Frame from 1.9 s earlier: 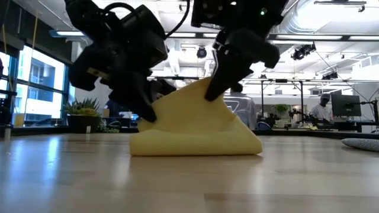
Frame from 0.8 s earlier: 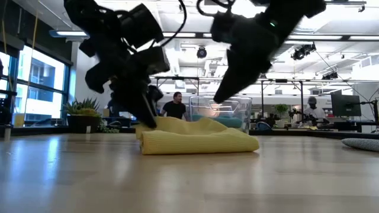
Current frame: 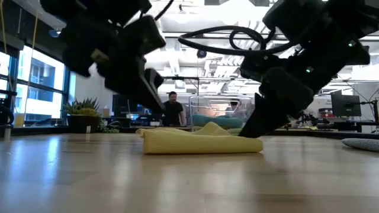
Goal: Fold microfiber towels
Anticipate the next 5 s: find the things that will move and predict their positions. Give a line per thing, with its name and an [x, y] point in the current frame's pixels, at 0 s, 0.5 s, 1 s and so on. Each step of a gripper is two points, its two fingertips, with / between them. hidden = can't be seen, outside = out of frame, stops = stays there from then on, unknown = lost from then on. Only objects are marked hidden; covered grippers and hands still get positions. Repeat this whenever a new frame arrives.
robot's left gripper: [164, 109]/[162, 108] [166, 132]/[166, 132] [163, 124]/[163, 124] [158, 85]/[158, 85] [147, 46]/[147, 46] [160, 81]/[160, 81] [167, 136]/[167, 136] [162, 149]/[162, 149] [161, 150]/[161, 150] [158, 150]/[158, 150] [157, 152]/[157, 152]
robot's right gripper: [237, 142]/[237, 142] [244, 130]/[244, 130] [221, 102]/[221, 102] [197, 95]/[197, 95] [183, 103]/[183, 103] [185, 142]/[185, 142] [185, 144]/[185, 144] [183, 119]/[183, 119] [161, 129]/[161, 129] [164, 140]/[164, 140] [169, 120]/[169, 120]

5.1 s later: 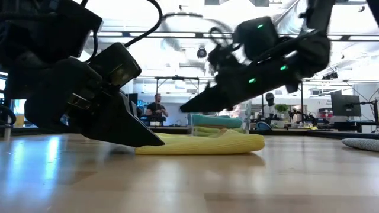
robot's left gripper: [157, 152]/[157, 152] [158, 151]/[158, 151] [158, 151]/[158, 151] [157, 151]/[157, 151] [159, 150]/[159, 150] [161, 145]/[161, 145] [160, 108]/[159, 107] [132, 67]/[132, 66] [121, 65]/[121, 65] [136, 71]/[136, 71] [131, 70]/[131, 70]
robot's right gripper: [178, 111]/[178, 111] [213, 137]/[213, 137] [215, 138]/[215, 138] [218, 114]/[218, 114] [244, 101]/[244, 101] [261, 103]/[257, 107] [281, 88]/[269, 92] [272, 74]/[262, 77] [257, 64]/[254, 65] [258, 82]/[252, 86] [250, 122]/[236, 115]

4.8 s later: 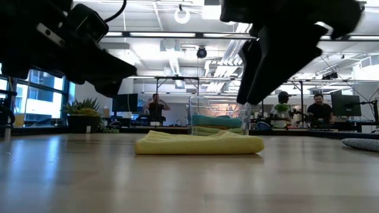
yellow microfiber towel: [199, 143] [199, 143] [195, 142] [188, 142] [186, 133] [183, 128] [182, 128] [207, 118] [208, 120] [208, 123] [212, 110]
robot's left gripper: [134, 71]/[134, 71] [133, 72]/[132, 72] [138, 88]/[130, 84] [140, 127]/[124, 134] [144, 118]/[134, 127] [132, 127]/[119, 139] [128, 130]/[126, 131] [161, 102]/[161, 102] [166, 106]/[166, 106] [165, 107]/[165, 107] [140, 88]/[134, 83]
robot's right gripper: [251, 103]/[242, 103] [244, 145]/[232, 132] [232, 149]/[230, 145] [225, 149]/[225, 149] [210, 119]/[210, 119] [205, 116]/[205, 116] [206, 116]/[206, 116] [221, 71]/[218, 80] [212, 121]/[211, 114] [207, 139]/[206, 134] [216, 131]/[215, 131]

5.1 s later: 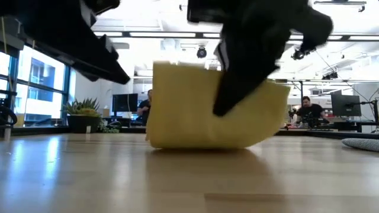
yellow microfiber towel: [213, 106] [228, 61] [219, 59] [216, 76] [208, 92] [214, 101] [220, 109] stops
robot's left gripper: [131, 80]/[124, 72] [112, 73]/[104, 61] [114, 55]/[112, 52] [114, 59]/[113, 59] [114, 64]/[114, 64] [113, 67]/[113, 67] [112, 67]/[112, 67] [109, 66]/[109, 66] [101, 71]/[101, 71] [100, 73]/[100, 73] [96, 75]/[96, 75]
robot's right gripper: [218, 117]/[218, 117] [229, 48]/[229, 48] [220, 48]/[220, 48] [216, 66]/[216, 66] [209, 80]/[209, 80] [212, 95]/[212, 95] [224, 107]/[221, 103] [217, 98]/[213, 93] [214, 113]/[206, 106] [207, 110]/[206, 109] [211, 92]/[208, 89]

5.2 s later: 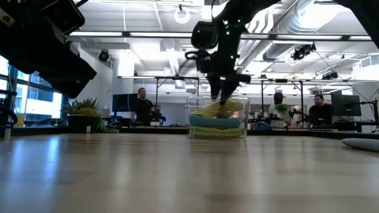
yellow microfiber towel: [218, 110] [216, 110] [214, 109] [208, 106] [211, 115] stops
robot's left gripper: [93, 75]/[93, 75] [93, 78]/[93, 78] [94, 78]/[94, 78] [88, 77]/[88, 76] [87, 76]/[87, 76] [88, 76]/[88, 76] [88, 76]/[87, 76] [89, 75]/[89, 75] [89, 71]/[89, 71] [95, 51]/[95, 51] [97, 51]/[97, 51]
robot's right gripper: [220, 103]/[213, 100] [215, 110]/[208, 105] [208, 104]/[208, 103] [201, 97]/[201, 97] [205, 95]/[204, 94] [209, 119]/[209, 119] [201, 107]/[201, 107] [207, 124]/[207, 123] [212, 112]/[212, 112] [218, 123]/[218, 123] [205, 108]/[205, 108]

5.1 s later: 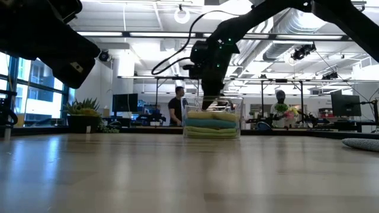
gray microfiber towel: [364, 144] [364, 144] [364, 144] [364, 144] [364, 144] [364, 144] [364, 144] [363, 144] [363, 144] [358, 118] [314, 106]
robot's left gripper: [97, 51]/[97, 51] [99, 51]/[99, 51] [98, 52]/[98, 52] [116, 58]/[116, 58] [124, 62]/[124, 62] [123, 63]/[123, 63] [123, 62]/[123, 62] [123, 62]/[123, 62] [124, 62]/[124, 62] [123, 61]/[123, 61] [118, 58]/[118, 58]
robot's right gripper: [204, 109]/[204, 109] [199, 115]/[199, 115] [188, 88]/[188, 88] [213, 60]/[213, 60] [274, 55]/[274, 55] [364, 73]/[363, 74] outside outside outside outside [263, 48]/[263, 48]

